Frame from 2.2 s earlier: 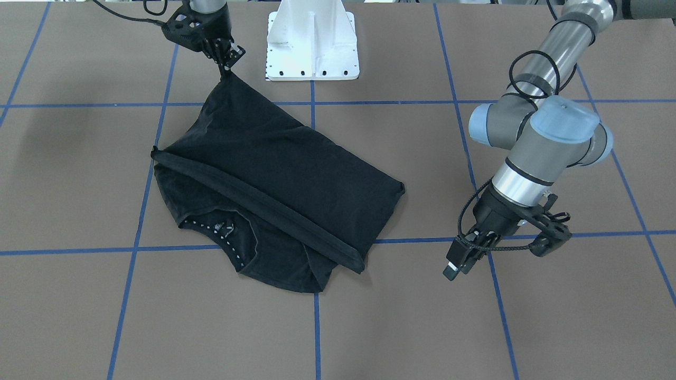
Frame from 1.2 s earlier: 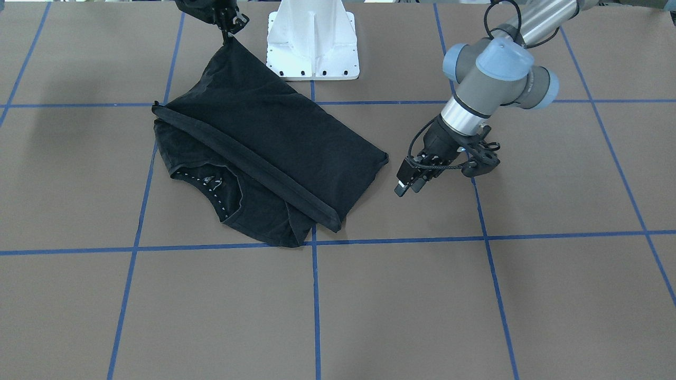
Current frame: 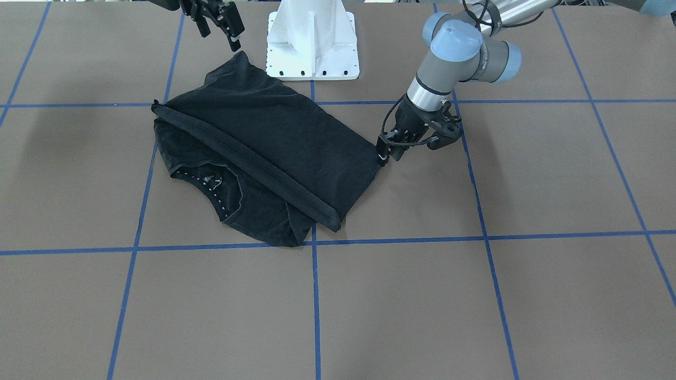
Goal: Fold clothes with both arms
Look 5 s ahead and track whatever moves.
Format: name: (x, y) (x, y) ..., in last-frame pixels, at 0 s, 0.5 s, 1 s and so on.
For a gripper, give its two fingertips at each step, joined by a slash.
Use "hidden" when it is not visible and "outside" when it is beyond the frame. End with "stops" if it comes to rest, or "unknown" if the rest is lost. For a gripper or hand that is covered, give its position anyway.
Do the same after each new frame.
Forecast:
black T-shirt: (261, 149) (261, 149) (261, 149) (261, 149) (261, 150) (266, 158) (270, 166) (291, 198) (314, 231) (317, 239) (320, 247)
robot's left gripper: (393, 160)/(380, 165) (393, 162)/(380, 167) (392, 162)/(380, 167) (387, 154)/(375, 160) (385, 153)/(375, 158) (380, 156)/(378, 157) (383, 171)/(383, 171) (390, 239)/(390, 239) (412, 327)/(411, 327) (413, 341)/(398, 346) (435, 290)/(408, 292)
robot's right gripper: (236, 50)/(208, 37) (235, 53)/(207, 40) (235, 56)/(207, 42) (234, 57)/(207, 43) (233, 57)/(206, 44) (233, 59)/(206, 45) (232, 61)/(204, 47) (229, 63)/(202, 49) (226, 70)/(199, 56) (245, 92)/(217, 77) (265, 96)/(232, 86)

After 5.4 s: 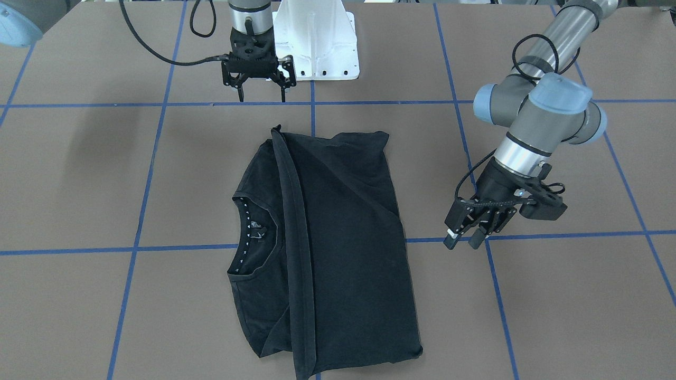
black T-shirt: (322, 252) (322, 252) (322, 252) (322, 252) (322, 252) (322, 252) (315, 240) (308, 229) stops
robot's left gripper: (470, 248)/(447, 248) (488, 228)/(466, 227) (488, 227)/(466, 226) stops
robot's right gripper: (283, 100)/(245, 100) (292, 125)/(264, 134) (283, 136)/(268, 142) (288, 134)/(274, 141) (288, 133)/(276, 138) (279, 138)/(279, 138) (254, 128)/(254, 128) (255, 114)/(254, 114) (264, 115)/(239, 117) (281, 132)/(245, 135) (274, 136)/(251, 142)

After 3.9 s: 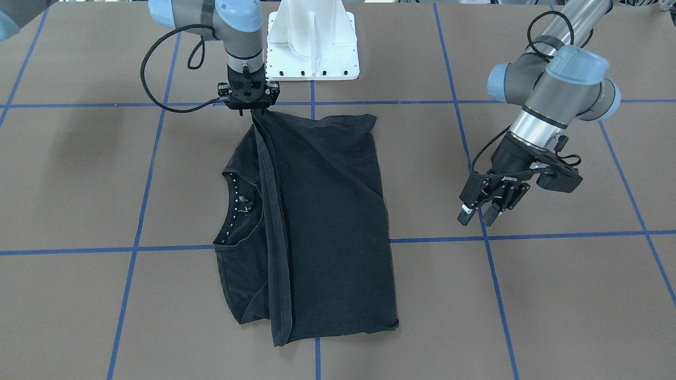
black T-shirt: (306, 226) (306, 226) (306, 226) (306, 226) (306, 226) (306, 225) (297, 212) (289, 199) stops
robot's right gripper: (262, 113)/(243, 114) (275, 127)/(239, 130) (278, 136)/(250, 142) (269, 131)/(250, 139) (268, 131)/(252, 137) (260, 136)/(259, 136) (249, 132)/(248, 132) (238, 111)/(237, 111) (251, 114)/(222, 115) (268, 133)/(233, 134) (263, 140)/(229, 141)

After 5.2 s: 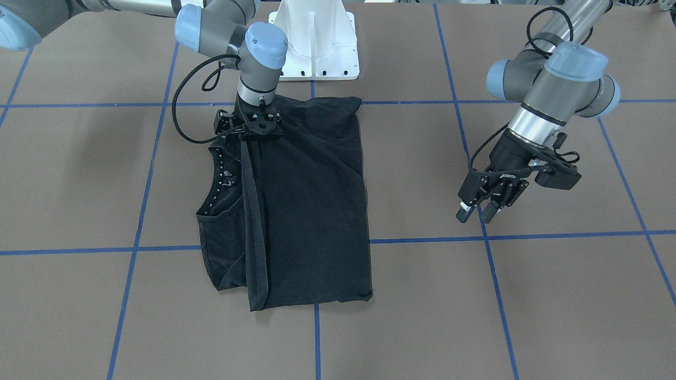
robot's right gripper: (260, 141)/(226, 143) (252, 144)/(217, 145) (222, 145)/(186, 147) (205, 136)/(167, 139) (250, 149)/(215, 152) (251, 156)/(217, 159) (241, 167)/(206, 171) (238, 189)/(201, 194) (217, 205)/(178, 213) (242, 208)/(201, 214) (266, 221)/(229, 226)

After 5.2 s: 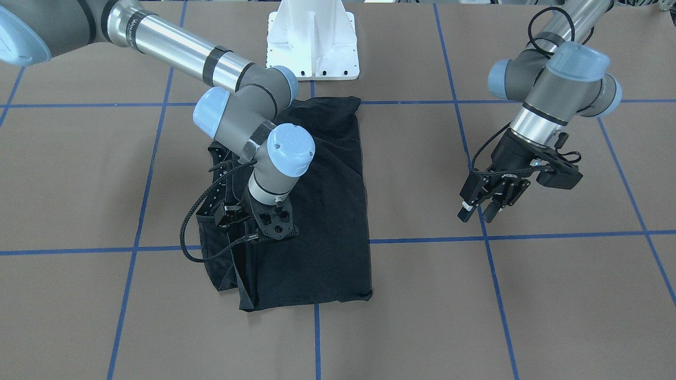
robot's right gripper: (264, 223)/(227, 228) (243, 231)/(205, 237) (203, 233)/(161, 242) (222, 210)/(179, 205) (247, 165)/(220, 145) (243, 132)/(229, 112) (246, 120)/(234, 102) (249, 114)/(237, 98) (248, 116)/(236, 101) (247, 117)/(236, 103) (243, 113)/(241, 111)

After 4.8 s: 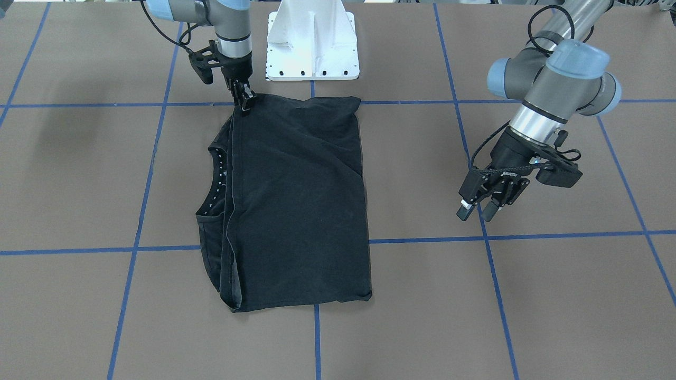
black T-shirt: (289, 199) (289, 199) (288, 198) (288, 198) (288, 198) (287, 197) (287, 197) (287, 197) (286, 195) (284, 189) (283, 184)
robot's left gripper: (483, 220)/(461, 219) (483, 220)/(461, 219) (467, 204)/(447, 204) (405, 151)/(390, 150) (379, 118)/(366, 119) (366, 101)/(353, 103) (355, 100)/(342, 102) (349, 102)/(343, 103) (340, 89)/(339, 89) (331, 72)/(330, 72) (345, 102)/(344, 102)
robot's right gripper: (245, 116)/(239, 108) (243, 112)/(242, 110) (244, 107)/(243, 105) (243, 106)/(241, 105) (242, 105)/(241, 104) (241, 106)/(239, 104) (240, 106)/(239, 104) (238, 106)/(237, 105) (239, 103)/(238, 102) (231, 86)/(230, 84) (222, 118)/(221, 116)

